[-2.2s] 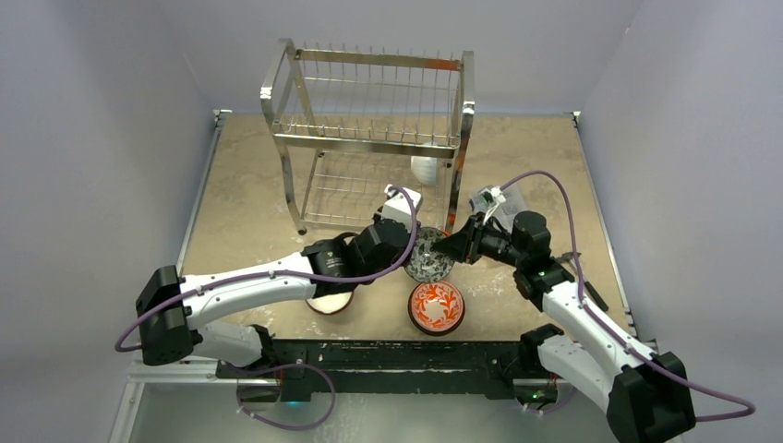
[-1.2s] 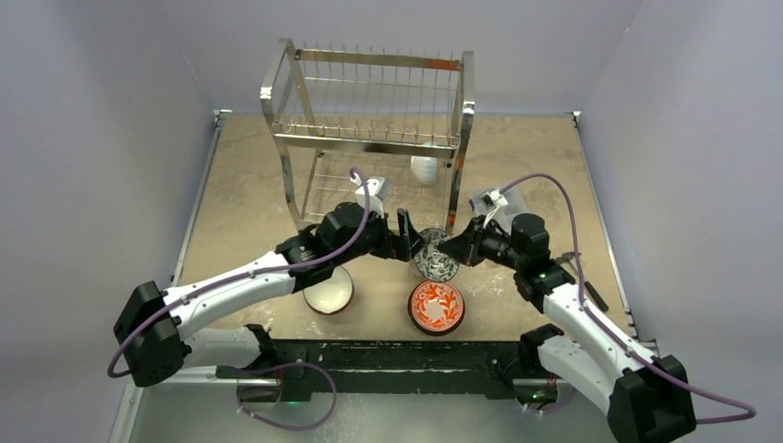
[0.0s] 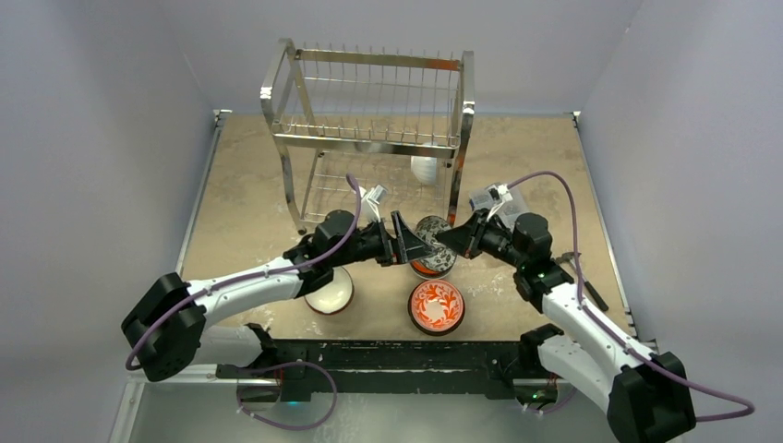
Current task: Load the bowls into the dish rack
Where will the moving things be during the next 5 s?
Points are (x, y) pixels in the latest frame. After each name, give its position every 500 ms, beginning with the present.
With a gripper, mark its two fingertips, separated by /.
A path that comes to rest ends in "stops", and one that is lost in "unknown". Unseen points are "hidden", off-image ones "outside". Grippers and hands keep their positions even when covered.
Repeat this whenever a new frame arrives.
black-and-white patterned bowl: (433, 245) (433, 244) (432, 245) (432, 245) (432, 247) (432, 250) (433, 250) (430, 252) (427, 253) (418, 248) (404, 233)
robot's left gripper: (418, 253)/(435, 250) (420, 250)/(430, 246) (419, 260)/(433, 254) (422, 255)/(434, 250) (426, 257)/(436, 252) (426, 261)/(434, 256) (425, 262)/(435, 255) (427, 257)/(435, 251) (421, 263)/(429, 257) (414, 259)/(422, 252) (392, 246)/(403, 240)

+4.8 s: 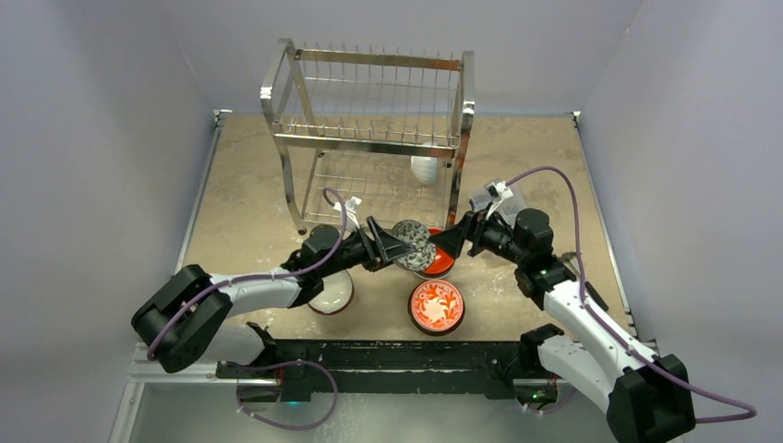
black-and-white patterned bowl: (412, 245) (393, 219) (385, 203) (391, 199) (402, 214) (411, 233) (413, 240) (421, 247) (423, 250) (424, 253) (425, 256)
robot's left gripper: (405, 253)/(414, 247) (377, 221)/(392, 217) (369, 207)/(387, 206) (376, 195)/(377, 195) (380, 191)/(382, 191) (394, 218)/(396, 219) (399, 230)/(401, 231) (407, 229)/(414, 230) (390, 227)/(419, 233) (397, 243)/(415, 247) (408, 257)/(425, 262)
robot's right gripper: (430, 236)/(448, 227) (431, 237)/(450, 230) (433, 235)/(455, 226) (437, 237)/(458, 227) (437, 237)/(459, 228) (429, 240)/(446, 233) (421, 248)/(435, 243) (432, 246)/(433, 245) (431, 244)/(432, 244) (428, 248)/(428, 248) (427, 251)/(428, 250)

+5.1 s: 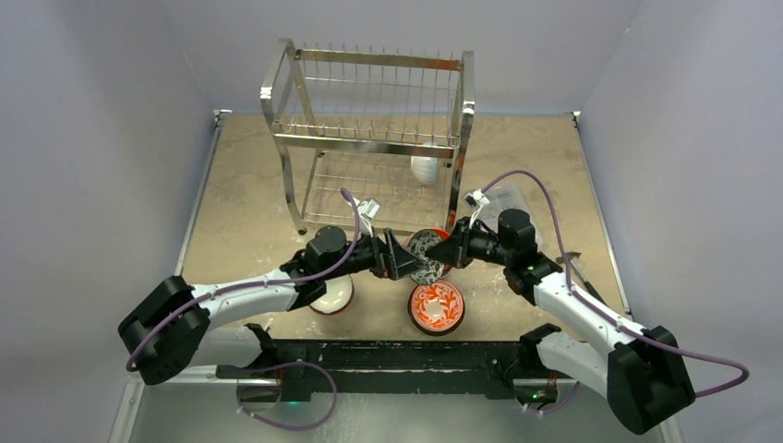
robot's left gripper: (411, 259)/(427, 264) (419, 259)/(434, 264) (416, 253)/(431, 255) (413, 256)/(432, 258) (418, 259)/(431, 260) (412, 257)/(429, 259) (412, 259)/(426, 261) (407, 258)/(420, 258) (405, 251)/(415, 249) (402, 256)/(416, 254) (402, 263)/(419, 263)

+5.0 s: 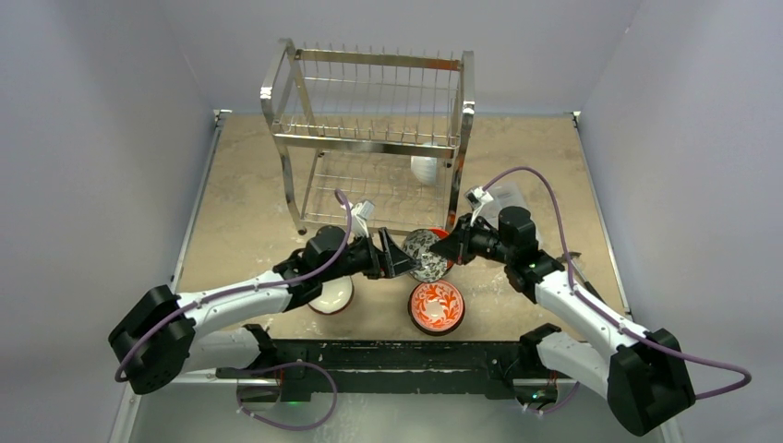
black-and-white patterned bowl: (425, 256) (426, 255) (426, 255) (426, 255) (425, 253) (415, 243) (399, 224) (386, 203) (385, 181) (389, 171) (396, 174)
robot's left gripper: (403, 263)/(420, 264) (411, 263)/(425, 263) (413, 263)/(426, 262) (416, 264)/(427, 263) (415, 264)/(427, 262) (406, 255)/(418, 253) (388, 236)/(401, 233) (374, 215)/(389, 211) (372, 190)/(388, 187) (371, 171)/(389, 169) (378, 167)/(380, 167)
robot's right gripper: (431, 246)/(431, 245) (431, 246)/(431, 246) (431, 245)/(431, 245) (431, 245)/(431, 244) (424, 243)/(436, 236) (423, 243)/(439, 234) (425, 240)/(447, 231) (429, 240)/(451, 231) stops

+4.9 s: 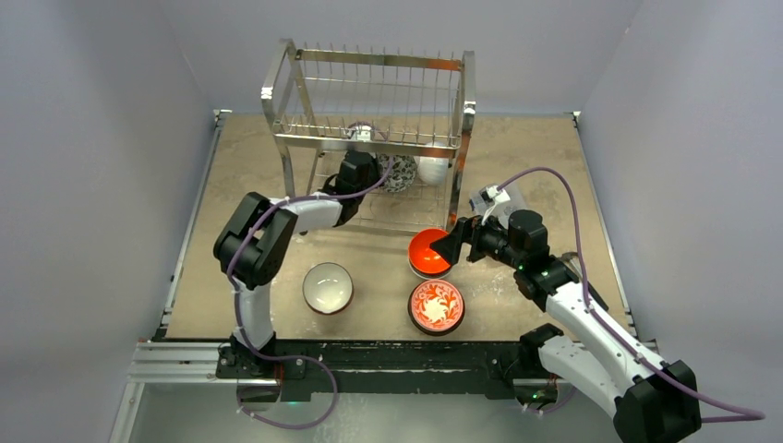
black-and-white patterned bowl: (396, 171) (393, 194) (400, 223) (416, 246) (424, 248) (423, 251) (425, 251) (419, 240) (406, 220) (393, 200) (385, 180)
robot's left gripper: (378, 167)/(380, 167) (366, 178)/(367, 178) (376, 211)/(377, 211) (396, 235)/(398, 236) (396, 228)/(426, 238) (400, 244)/(420, 249) (414, 249)/(429, 254) (414, 253)/(426, 255) (401, 236)/(413, 234) (378, 208)/(392, 203) (372, 181)/(389, 176)
robot's right gripper: (431, 243)/(455, 234) (430, 243)/(454, 234) (424, 240)/(445, 231) (423, 241)/(434, 234) (431, 239)/(431, 239) (430, 242)/(430, 241) (429, 242)/(430, 242) (426, 245)/(433, 239) (424, 244)/(444, 233) (429, 242)/(452, 231) (431, 244)/(454, 233)

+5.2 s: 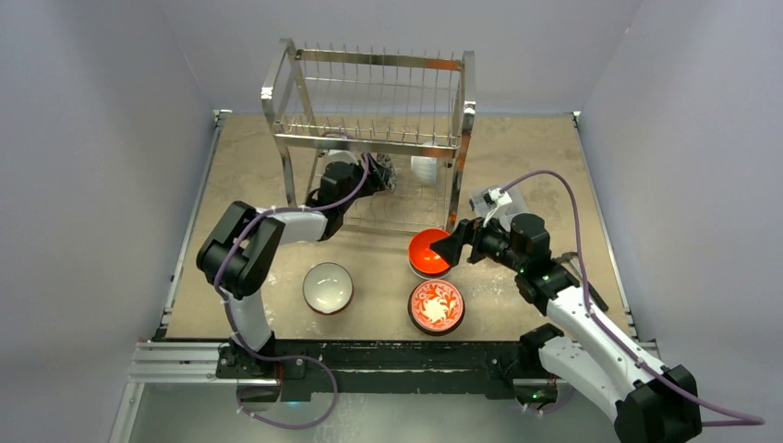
black-and-white patterned bowl: (383, 173) (385, 165) (397, 167) stops
robot's left gripper: (371, 174)/(389, 170) (374, 158)/(395, 158) (386, 160)/(408, 165) (389, 159)/(410, 164) (376, 161)/(408, 165) (350, 191)/(384, 192) (315, 241)/(348, 237) (317, 249)/(348, 245) (346, 247)/(372, 243) (362, 247)/(384, 242) (375, 246)/(395, 242)
robot's right gripper: (432, 244)/(455, 234) (433, 245)/(456, 235) (433, 245)/(457, 235) (433, 246)/(457, 236) (433, 244)/(457, 234) (433, 245)/(457, 234) (434, 241)/(460, 232) (441, 236)/(467, 232) stops

